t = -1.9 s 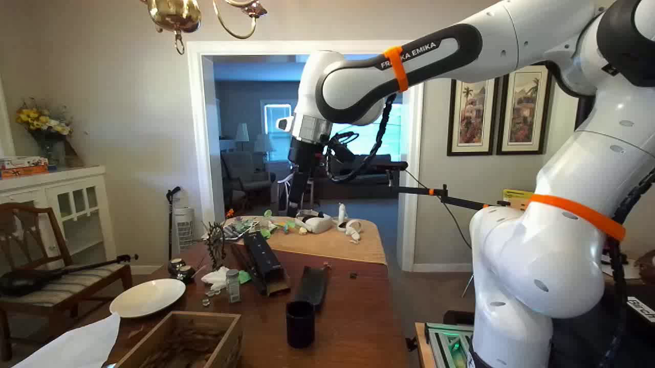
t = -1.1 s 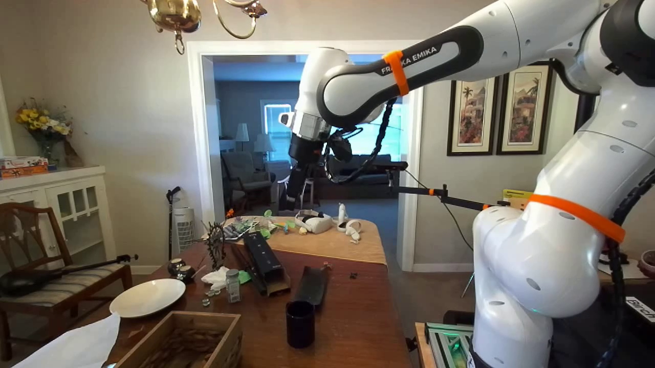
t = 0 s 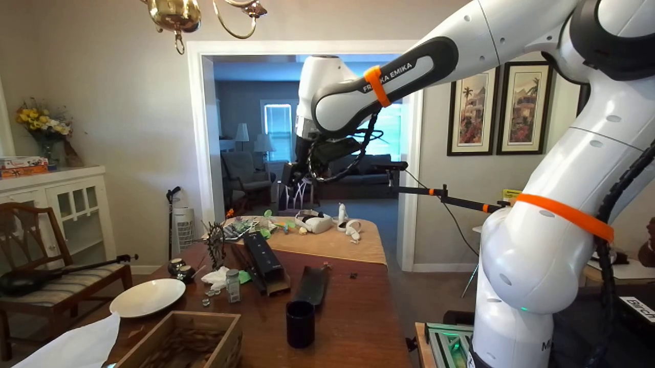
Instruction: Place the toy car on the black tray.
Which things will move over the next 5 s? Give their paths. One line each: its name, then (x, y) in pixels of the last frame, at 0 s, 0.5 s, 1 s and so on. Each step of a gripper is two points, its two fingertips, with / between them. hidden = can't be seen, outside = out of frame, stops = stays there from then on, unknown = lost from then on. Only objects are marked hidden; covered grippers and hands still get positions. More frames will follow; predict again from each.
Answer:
gripper: (314, 186)/(292, 196) (314, 186)/(292, 196) (314, 186)/(292, 196) (314, 186)/(292, 196) (314, 186)/(292, 196) (325, 202)/(300, 211) (343, 217)/(318, 222) (349, 224)/(326, 228) (351, 224)/(328, 228) (362, 233)/(338, 236) (360, 245)/(336, 246)

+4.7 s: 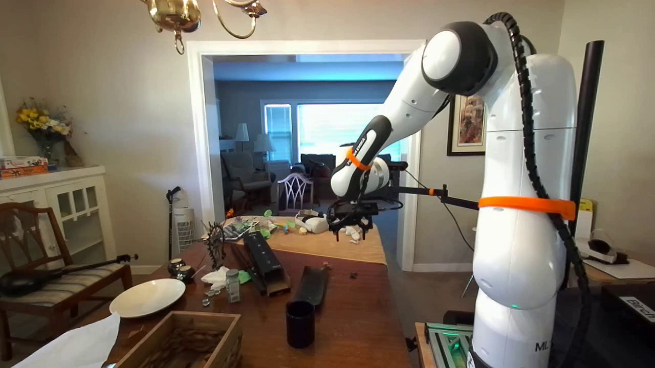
gripper: (363, 238)/(339, 240) (360, 246)/(337, 248) (360, 246)/(337, 248) (358, 250)/(335, 251) (356, 254)/(335, 255) (364, 253)/(343, 256) (366, 259)/(346, 262) (363, 262)/(343, 265) (359, 266)/(339, 268) stops

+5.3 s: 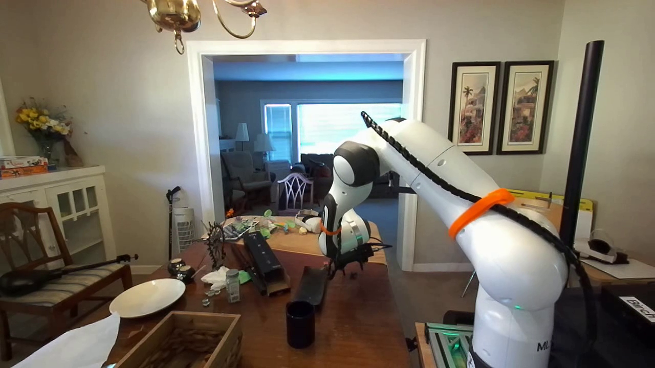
gripper: (361, 269)/(345, 274) (363, 268)/(344, 273) (361, 269)/(347, 272) (361, 269)/(347, 272) (360, 270)/(348, 272) (359, 270)/(349, 271) (363, 268)/(344, 271) (357, 271)/(349, 272) (355, 271)/(349, 272) (352, 272)/(346, 273) (348, 272)/(342, 273)

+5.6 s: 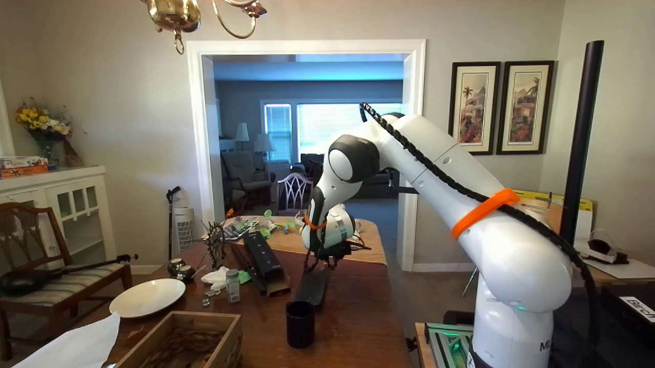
small dark toy car: (332, 267) (326, 269) (320, 271) (317, 274) hidden hidden hidden hidden hidden hidden hidden
gripper: (336, 264)/(329, 265) (322, 266)/(316, 266) (316, 269)/(310, 269) (316, 269)/(310, 270) (319, 265)/(313, 266) (319, 270)/(313, 271) (319, 271)/(312, 271) (315, 273)/(309, 274) stops

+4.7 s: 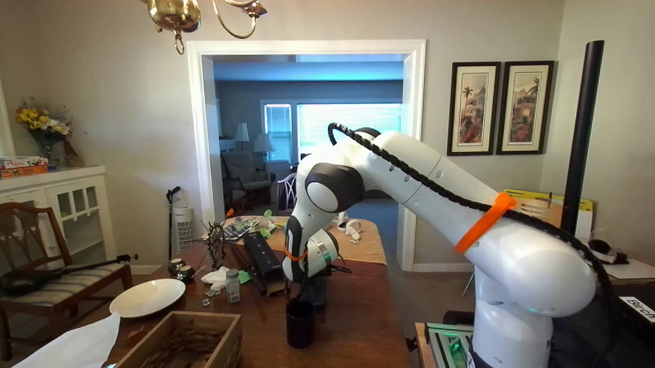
gripper: (315, 275)/(308, 276) (314, 276)/(308, 277) (314, 277)/(308, 278) (314, 279)/(308, 280) (315, 280)/(309, 281) (316, 281)/(309, 282) (316, 281)/(310, 282) (317, 282)/(310, 283) (320, 283)/(310, 285) stops

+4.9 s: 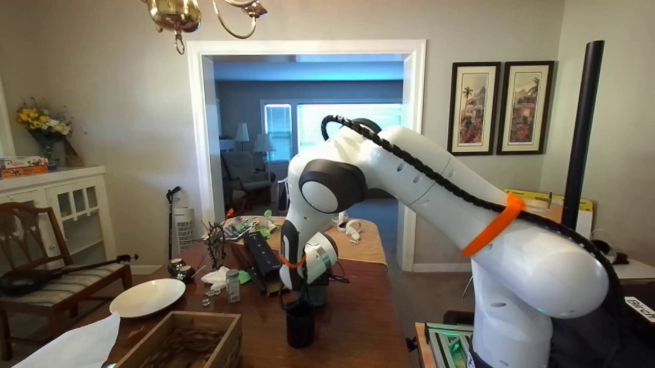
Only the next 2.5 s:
gripper: (325, 283)/(303, 285) (316, 273)/(294, 271) (316, 269)/(293, 267) (326, 256)/(302, 257) (332, 253)/(311, 255) (332, 251)/(316, 257)

